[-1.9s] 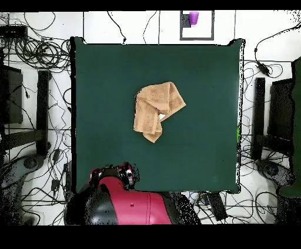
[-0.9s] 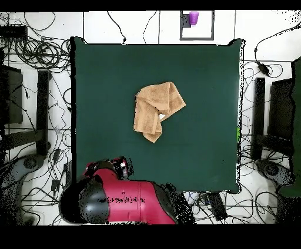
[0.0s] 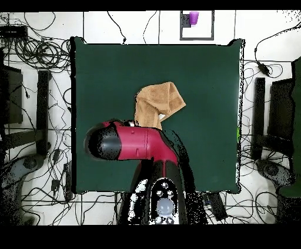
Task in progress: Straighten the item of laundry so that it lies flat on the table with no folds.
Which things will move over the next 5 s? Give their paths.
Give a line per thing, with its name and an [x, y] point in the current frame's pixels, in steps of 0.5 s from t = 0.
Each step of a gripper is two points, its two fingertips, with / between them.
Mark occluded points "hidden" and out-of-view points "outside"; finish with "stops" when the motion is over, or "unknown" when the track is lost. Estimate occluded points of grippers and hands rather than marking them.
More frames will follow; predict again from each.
robot gripper: [119, 130]/[130, 129] [125, 117]/[136, 116] [146, 105]/[156, 105] [168, 110]/[178, 112] [161, 117]/[171, 118] [157, 120]/[166, 121] [153, 118]/[162, 119] [150, 106]/[159, 106] [155, 97]/[163, 97] [157, 94]/[165, 95] [160, 95]/[169, 95]

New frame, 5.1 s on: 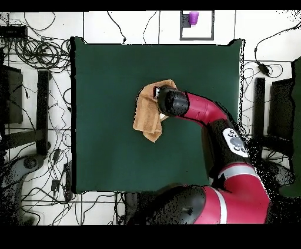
robot gripper: [161, 95]/[170, 95] [169, 96]/[179, 97] [170, 96]/[181, 97] [170, 96]/[181, 97] [170, 98]/[180, 99] [167, 100]/[176, 101] [162, 101]/[171, 102] [157, 103]/[166, 103] [155, 100]/[164, 99] stops

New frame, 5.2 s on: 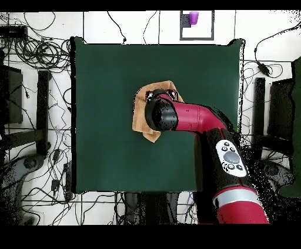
robot gripper: [154, 97]/[164, 97] [155, 98]/[165, 97] [157, 98]/[167, 98] [159, 99]/[169, 99] [159, 100]/[169, 100] [157, 105]/[166, 104] [155, 108]/[164, 107] [155, 108]/[164, 107] [158, 108]/[166, 108] [162, 108]/[171, 108] [162, 108]/[170, 108]

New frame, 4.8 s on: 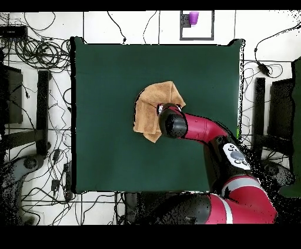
tan towel: [157, 107] [157, 107] [157, 107] [157, 107] [157, 107] [157, 107] [156, 108] [154, 110] [150, 113] [146, 113] [141, 113]
robot gripper: [162, 108]/[171, 108] [162, 108]/[169, 108] [163, 108]/[167, 108] [164, 108]/[166, 108] [164, 108]/[166, 108] [163, 109]/[166, 109] [160, 111]/[163, 111] [151, 115]/[153, 115] [141, 116]/[143, 115] [133, 109]/[135, 107] [122, 103]/[124, 102]

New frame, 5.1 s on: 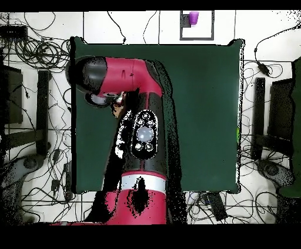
tan towel: [141, 113] [136, 112] [133, 112] [129, 110] [126, 104] [122, 100] [120, 95] [116, 93] stops
robot gripper: [121, 103]/[123, 101] [110, 100]/[111, 98] [100, 97]/[101, 95] [95, 92]/[96, 90] [96, 83]/[96, 81] [97, 71]/[97, 68] [97, 63]/[96, 61] [88, 64]/[87, 62] [79, 68]/[78, 63] [75, 70]/[74, 63] [74, 70]/[72, 62]

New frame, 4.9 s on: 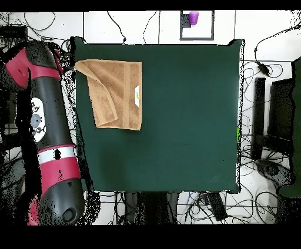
robot gripper: [74, 70]/[72, 62] [71, 70]/[70, 62] [69, 74]/[66, 65] [77, 86]/[73, 76] [103, 102]/[96, 93] [133, 110]/[126, 101] [161, 116]/[152, 110] [193, 126]/[183, 118] [228, 134]/[219, 125] [250, 140]/[240, 131] [255, 144]/[246, 133]

